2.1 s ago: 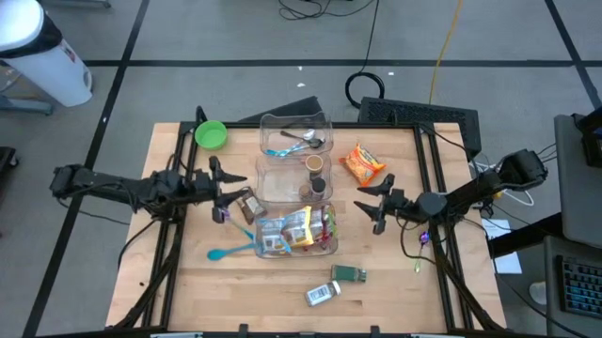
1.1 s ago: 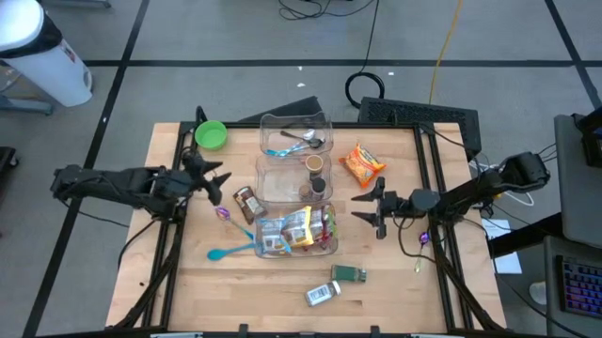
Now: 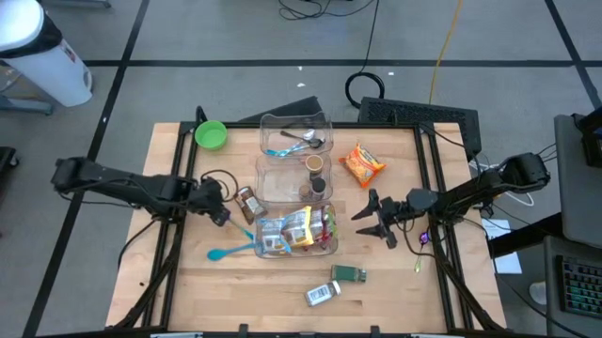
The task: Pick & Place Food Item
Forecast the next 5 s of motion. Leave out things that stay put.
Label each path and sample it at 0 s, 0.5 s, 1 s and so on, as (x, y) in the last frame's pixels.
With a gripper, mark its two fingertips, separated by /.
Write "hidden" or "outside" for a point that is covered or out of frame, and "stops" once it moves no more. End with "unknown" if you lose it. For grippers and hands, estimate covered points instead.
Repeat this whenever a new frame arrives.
iridescent spoon with bluish handle: (235, 223) (235, 223) (237, 225) (231, 210) (258, 203) (296, 209) (311, 211) (320, 212) (329, 213) (329, 210) (331, 201)
robot's left gripper: (217, 205)/(225, 211) (216, 206)/(223, 212) (221, 215)/(224, 218) (213, 199)/(213, 199) (237, 185)/(237, 185) (283, 194)/(283, 194) (313, 197)/(313, 198) (320, 201)/(320, 201) (321, 199)/(321, 200) (325, 196)/(324, 205) (319, 169)/(319, 187)
robot's right gripper: (355, 231)/(351, 219) (357, 238)/(353, 226) (357, 237)/(352, 225) (357, 237)/(352, 225) (355, 234)/(350, 221) (333, 222)/(329, 208) (326, 212)/(323, 199) (323, 210)/(320, 197) (321, 202)/(321, 201) (322, 201)/(322, 201) (323, 194)/(323, 194)

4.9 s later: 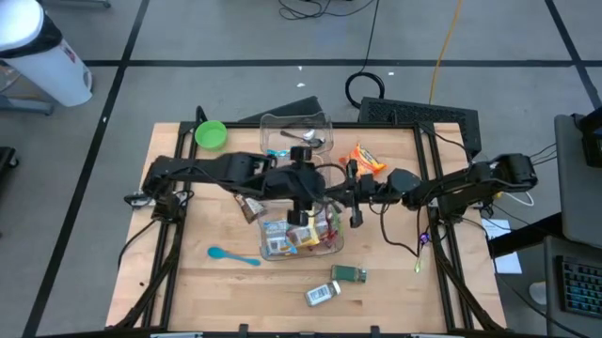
iridescent spoon with bluish handle: (330, 202) (332, 196) (336, 197) (362, 194) (362, 196) (352, 200) (349, 204) (349, 205) (348, 202) (337, 191) (297, 161)
robot's left gripper: (324, 174)/(323, 190) (289, 170)/(291, 187) (321, 194)/(321, 209) (342, 194)/(342, 210) (348, 183)/(349, 199) (347, 185)/(349, 202) (352, 198)/(352, 214) (354, 197)/(354, 211) (354, 203)/(354, 204) (340, 193)/(340, 193) (291, 157)/(291, 157)
robot's right gripper: (322, 193)/(322, 193) (327, 192)/(327, 192) (333, 193)/(333, 193) (364, 188)/(364, 188) (366, 189)/(366, 189) (353, 196)/(353, 196) (353, 200)/(353, 200) (352, 201)/(352, 201) (351, 199)/(351, 199) (350, 200)/(349, 191) (348, 201)/(348, 181)

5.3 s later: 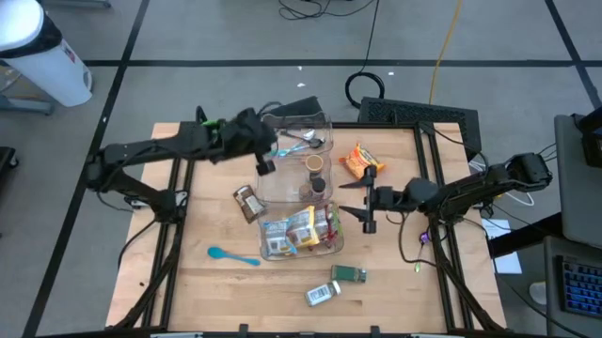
iridescent spoon with bluish handle: (273, 143) (288, 139) (298, 139) (300, 140) (300, 141) (299, 143) stops
robot's left gripper: (278, 137)/(278, 138) (279, 128)/(279, 128) (290, 140)/(290, 140) (290, 144)/(290, 144) (290, 143)/(290, 143) (289, 149)/(289, 149) (291, 148)/(291, 150) (286, 139)/(287, 149) (288, 129)/(288, 141) (264, 142)/(265, 155) (248, 156)/(248, 169)
robot's right gripper: (339, 205)/(339, 187) (335, 212)/(335, 195) (336, 213)/(336, 197) (335, 208)/(336, 192) (335, 206)/(336, 190) (335, 205)/(336, 189) (335, 206)/(336, 190) (335, 206)/(336, 190) (335, 207)/(337, 192) (347, 207)/(348, 192) (351, 206)/(352, 191)

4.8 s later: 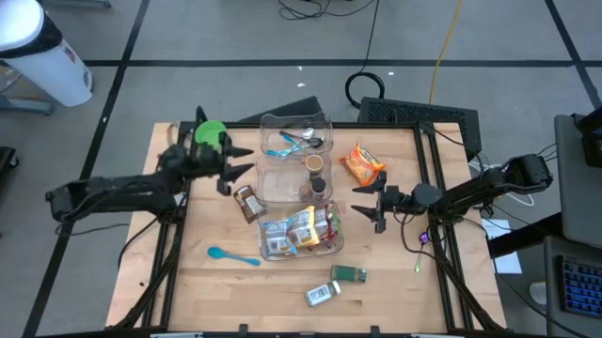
robot's left gripper: (254, 152)/(254, 165) (251, 160)/(251, 173) (259, 171)/(256, 185) (277, 171)/(277, 183) (282, 177)/(283, 190) (282, 174)/(283, 187) (279, 158)/(282, 171) stops
robot's right gripper: (351, 205)/(352, 190) (350, 201)/(353, 186) (352, 199)/(354, 184) (352, 199)/(355, 183) (349, 203)/(351, 187) (359, 215)/(361, 200) (383, 225)/(392, 216) (407, 242)/(421, 239) (415, 254)/(430, 251) (407, 258)/(422, 256) (410, 256)/(425, 253)

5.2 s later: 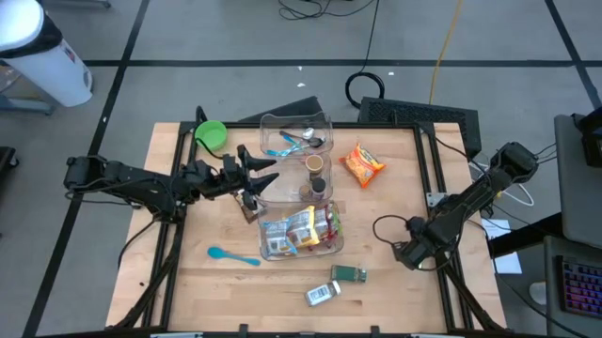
iridescent spoon with greenish handle: hidden hidden hidden hidden (406, 246) (391, 237) (371, 224) (357, 214) (350, 224) stops
robot's left gripper: (277, 161)/(279, 174) (277, 161)/(279, 174) (278, 164)/(279, 177) (279, 179)/(279, 192) (278, 180)/(278, 194) (278, 179)/(278, 194) (278, 182)/(278, 196) (279, 201)/(276, 216) (320, 219)/(319, 233) (344, 225)/(345, 239) (345, 223)/(346, 238)
robot's right gripper: (412, 254)/(427, 251) (413, 255)/(427, 253) (407, 252)/(420, 249) (410, 248)/(416, 246) (413, 247)/(414, 247) (392, 237)/(393, 237) (370, 230)/(370, 230) (360, 220)/(360, 220) (351, 227)/(351, 227) stops

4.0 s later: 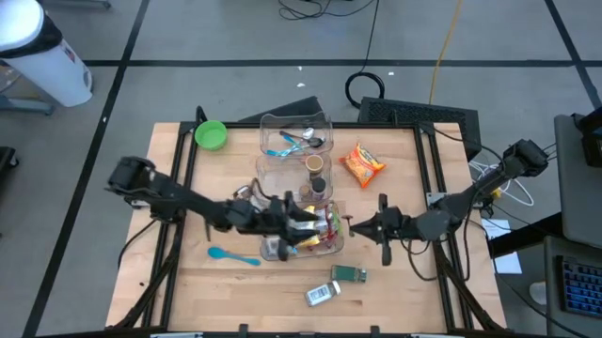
iridescent spoon with greenish handle: (350, 224) (348, 226) (346, 227) (344, 228) (341, 228) (341, 228) (338, 219) (324, 187) (309, 155) (305, 142) (304, 137)
robot's left gripper: (320, 219)/(319, 233) (344, 225)/(345, 239) (345, 223)/(346, 238) (346, 221)/(347, 236) (346, 225)/(347, 229) (346, 228)/(346, 229) (343, 225)/(343, 225) (316, 204)/(316, 204) (304, 162)/(304, 162) (296, 132)/(296, 132) (294, 135)/(294, 135)
robot's right gripper: (351, 227)/(351, 227) (351, 232)/(351, 232) (350, 231)/(350, 231) (345, 229)/(345, 229) (343, 229)/(343, 229) (343, 231)/(343, 231) (344, 239)/(342, 227) (346, 242)/(344, 227) (355, 243)/(352, 230) (355, 240)/(354, 226) (348, 235)/(348, 222)

